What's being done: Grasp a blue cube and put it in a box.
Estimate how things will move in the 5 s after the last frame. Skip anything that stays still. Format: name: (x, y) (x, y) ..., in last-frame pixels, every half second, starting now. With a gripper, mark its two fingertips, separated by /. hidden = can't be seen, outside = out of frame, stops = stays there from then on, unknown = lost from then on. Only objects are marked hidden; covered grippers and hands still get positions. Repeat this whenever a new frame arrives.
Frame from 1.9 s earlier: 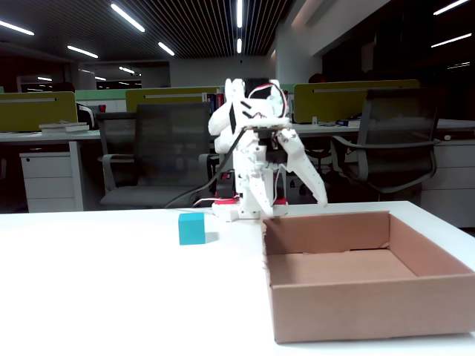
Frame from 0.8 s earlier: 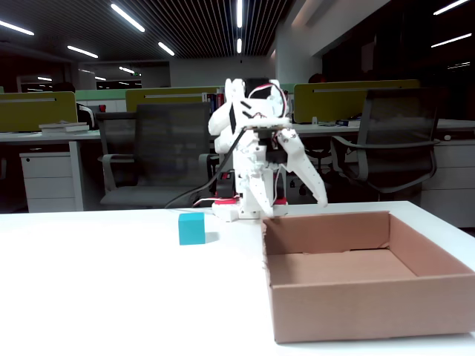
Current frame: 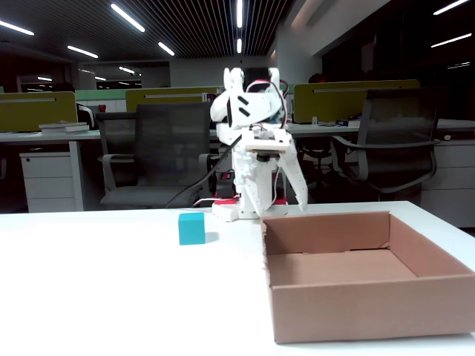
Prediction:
blue cube: (191, 228) (191, 228) (191, 228) (191, 228) (191, 228) (192, 228) (193, 224) (194, 220) (196, 204) (216, 167) (262, 144)
white robot gripper: (260, 215)/(304, 209) (228, 166)/(278, 168) (194, 164)/(243, 166) (173, 186)/(222, 185) (166, 211)/(213, 211) (169, 221)/(217, 223) (173, 220)/(215, 221) (177, 218)/(213, 220) (180, 203)/(214, 205) (199, 168)/(235, 170) (243, 148)/(284, 147)

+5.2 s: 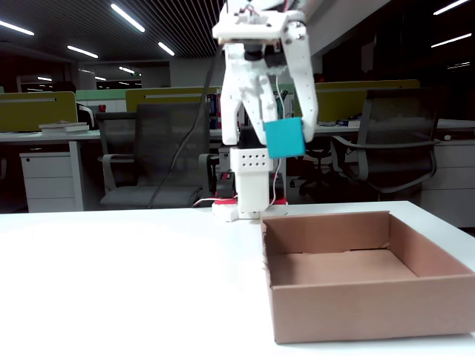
blue cube: (284, 138) (330, 174) (350, 224) (350, 255) (348, 261) stops
white robot gripper: (265, 143)/(308, 141) (307, 177)/(353, 175) (327, 226)/(374, 226) (328, 258)/(375, 259) (315, 243)/(361, 243) (298, 207)/(341, 205) (284, 181)/(324, 178) (283, 197)/(317, 194) (282, 212)/(310, 209) (284, 215)/(312, 213) (284, 215)/(312, 213)

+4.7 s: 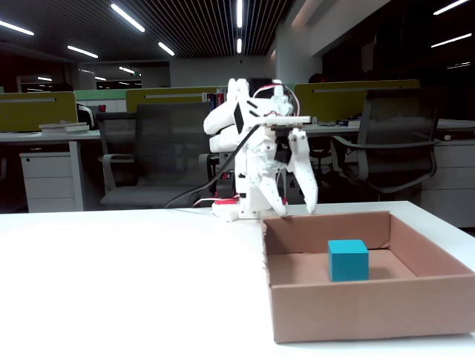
white robot gripper: (284, 215)/(312, 213) (284, 215)/(312, 213) (284, 214)/(321, 209) (285, 214)/(325, 207) stops

